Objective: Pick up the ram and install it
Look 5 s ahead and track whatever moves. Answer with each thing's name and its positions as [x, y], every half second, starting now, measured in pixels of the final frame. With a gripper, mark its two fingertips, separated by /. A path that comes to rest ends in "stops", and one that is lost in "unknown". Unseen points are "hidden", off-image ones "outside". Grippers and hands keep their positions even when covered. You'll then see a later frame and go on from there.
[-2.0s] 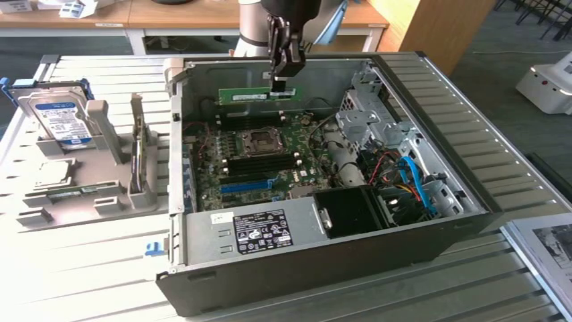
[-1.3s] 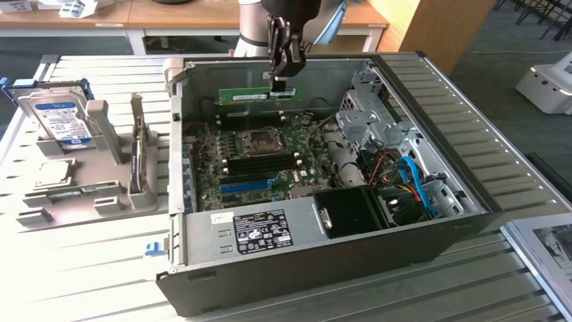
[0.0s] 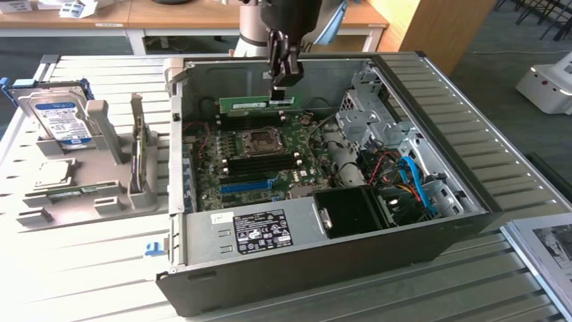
black robot gripper: [278, 100]/[277, 98] [277, 103]/[276, 101] [277, 106]/[276, 104] [277, 109]/[276, 106] stops

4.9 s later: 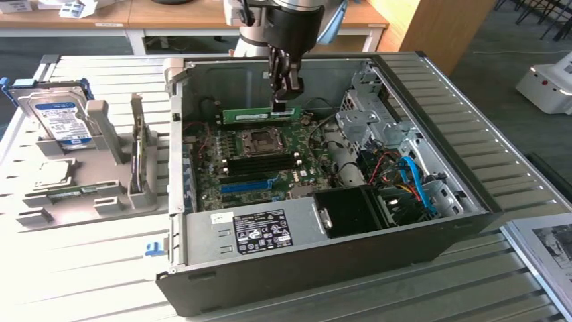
green RAM stick: [260, 115] [260, 115] [261, 115] [263, 115] [263, 115] [263, 115] [263, 116] [263, 119] [262, 123] [262, 127] [262, 130]
black robot gripper: [279, 112]/[278, 109] [279, 113]/[278, 110] [280, 112]/[279, 110] [282, 112]/[282, 109] [282, 112]/[282, 109] [282, 112]/[282, 109] [282, 113]/[281, 110] [282, 117]/[281, 114] [281, 120]/[280, 117] [281, 123]/[280, 121] [281, 127]/[280, 124]

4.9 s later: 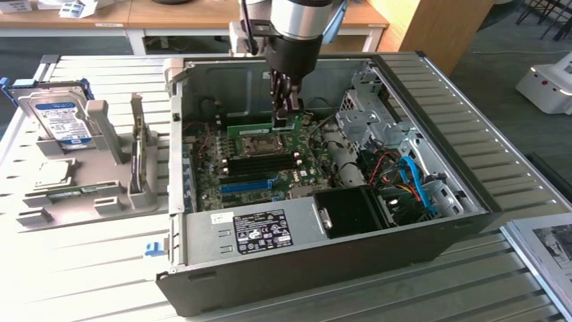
green RAM stick: [262, 130] [262, 134] [262, 137] [262, 140] [261, 142] [261, 145] [261, 147] [261, 148] [261, 149] stops
black robot gripper: [281, 126]/[280, 123] [280, 130]/[279, 127] [279, 133]/[279, 131] [279, 137]/[278, 134] [278, 139]/[278, 137] [278, 142]/[277, 139] [278, 144]/[277, 141] [278, 145]/[277, 142] [278, 146]/[277, 144] stops

